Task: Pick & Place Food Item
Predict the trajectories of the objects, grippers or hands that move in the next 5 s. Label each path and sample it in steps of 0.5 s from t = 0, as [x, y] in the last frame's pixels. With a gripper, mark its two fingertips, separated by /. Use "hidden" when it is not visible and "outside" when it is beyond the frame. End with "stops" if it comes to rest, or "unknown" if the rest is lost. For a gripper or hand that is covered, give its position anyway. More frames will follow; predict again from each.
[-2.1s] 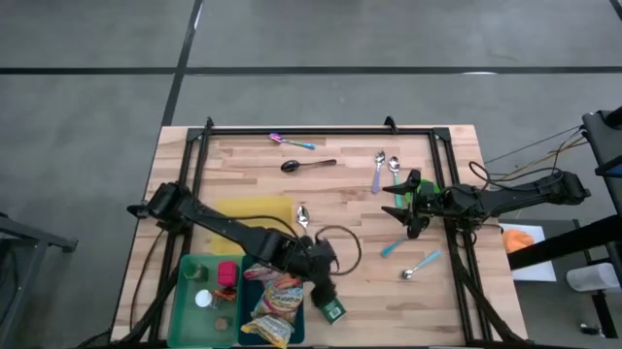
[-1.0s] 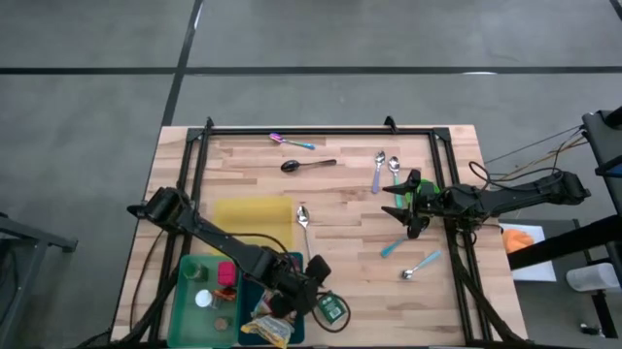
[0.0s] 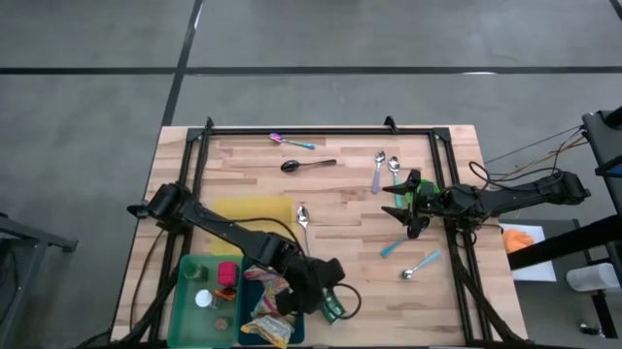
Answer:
small green carton: [330, 307] [330, 307] [330, 307] [331, 308] [331, 308] [334, 302] [338, 288] [343, 259] [340, 244] stops
robot's left gripper: [336, 296]/[317, 308] [343, 303]/[325, 314] [345, 308]/[327, 320] [345, 296]/[331, 311] [341, 282]/[333, 301] [340, 284]/[330, 301] [345, 261]/[340, 279] [342, 232]/[342, 249] [331, 221]/[339, 236] [327, 223]/[336, 236] [335, 224]/[333, 243]

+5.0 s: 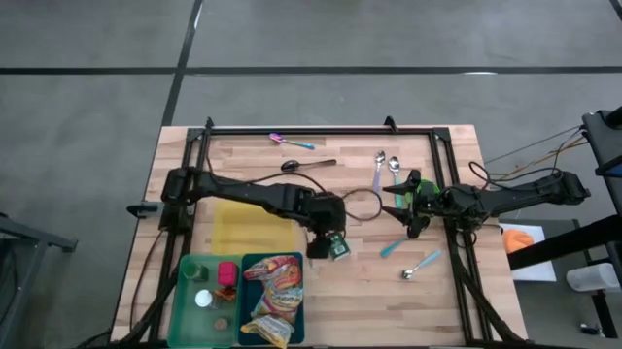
robot's left gripper: [335, 224]/[333, 243] [342, 229]/[331, 246] [346, 231]/[332, 245] [346, 233]/[333, 246] [348, 233]/[335, 247] [349, 232]/[336, 247] [350, 232]/[331, 250] [352, 226]/[333, 244] [351, 224]/[333, 242] [350, 230]/[329, 245] [348, 231]/[327, 246]

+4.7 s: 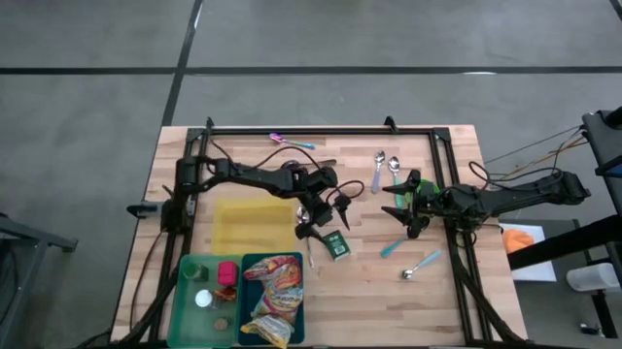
small green carton: [336, 245] [336, 245] [336, 245] [336, 245] [336, 245] [336, 245] [336, 245] [337, 241] [340, 231] [337, 220] [320, 211]
robot's left gripper: [348, 230]/[328, 245] [347, 232]/[327, 246] [347, 233]/[327, 247] [346, 236]/[326, 250] [345, 237]/[326, 251] [344, 238]/[327, 251] [342, 240]/[329, 249] [342, 240]/[329, 249] [349, 226]/[340, 238] [337, 209]/[335, 226] [291, 214]/[299, 230]

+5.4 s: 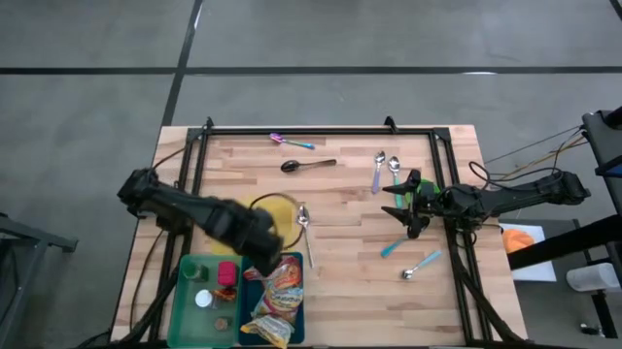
robot's left gripper: [249, 242]/[263, 255] [205, 297]/[224, 304] [187, 337]/[209, 339] [186, 343]/[207, 345] [192, 343]/[212, 345] [197, 341]/[219, 343] [195, 342]/[220, 344] [198, 344]/[223, 344] [206, 323]/[231, 322] [220, 300]/[241, 305] [246, 238]/[258, 257]

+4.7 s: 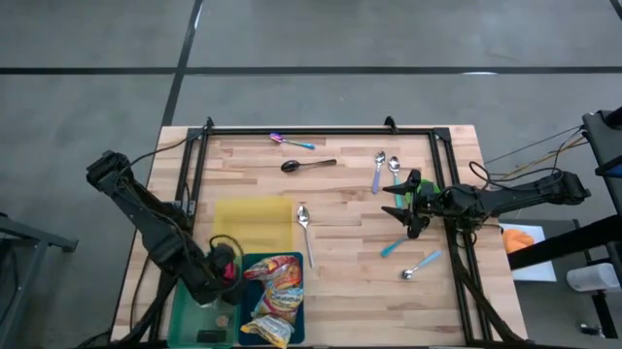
black spoon: [306, 165] [306, 165] [306, 165] [306, 165] [306, 165] [306, 165] [306, 165] [309, 168] [313, 174] [317, 179] [317, 182]
robot's left gripper: [225, 287]/[244, 297] [254, 206]/[267, 227] [272, 175]/[285, 191] [290, 174]/[297, 194] [290, 161]/[300, 178] [300, 157]/[312, 173] [292, 156]/[304, 172] [291, 158]/[305, 172] [293, 165]/[306, 178] [299, 180]/[312, 192] [307, 177]/[317, 194]

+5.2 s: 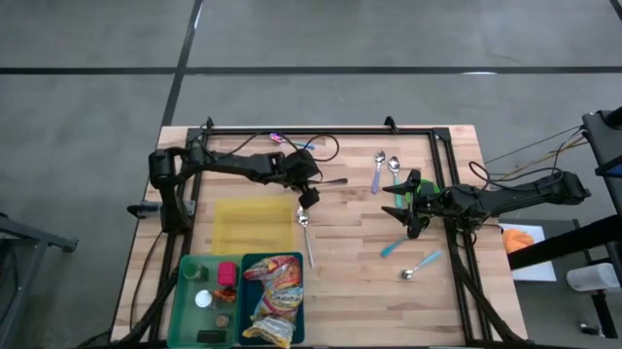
black spoon: [317, 183] [317, 183] [317, 184] [317, 184] [315, 184] [314, 185] [315, 185] [310, 182] [276, 190] [254, 204] [253, 216]
robot's left gripper: [311, 176]/[319, 193] [312, 179]/[319, 196] [311, 179]/[319, 195] [311, 182]/[316, 192] [312, 187]/[313, 190] [313, 189]/[313, 189] [315, 185]/[315, 186] [313, 180]/[313, 180] [273, 190]/[273, 191] [252, 204]/[252, 205] [252, 218]/[252, 218]

